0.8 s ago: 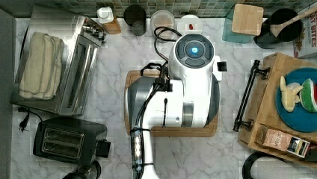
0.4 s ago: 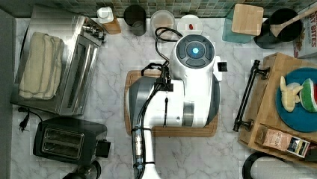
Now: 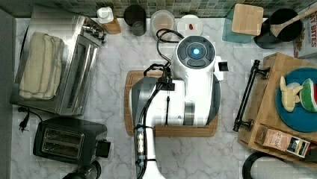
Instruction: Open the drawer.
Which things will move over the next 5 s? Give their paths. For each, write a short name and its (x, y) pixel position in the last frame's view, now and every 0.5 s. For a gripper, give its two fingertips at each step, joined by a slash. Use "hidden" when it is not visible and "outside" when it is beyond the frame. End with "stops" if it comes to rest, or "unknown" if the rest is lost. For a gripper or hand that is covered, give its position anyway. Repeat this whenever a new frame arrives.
gripper: (194, 91)/(174, 75) (209, 89)/(186, 78) (228, 85)/(205, 77) (247, 91)/(225, 82) (257, 92)/(235, 85) (257, 93)/(235, 87) (253, 95)/(232, 88) (258, 85)/(238, 79) (253, 92)/(233, 85) (250, 96)/(231, 88) (247, 95)/(229, 88)

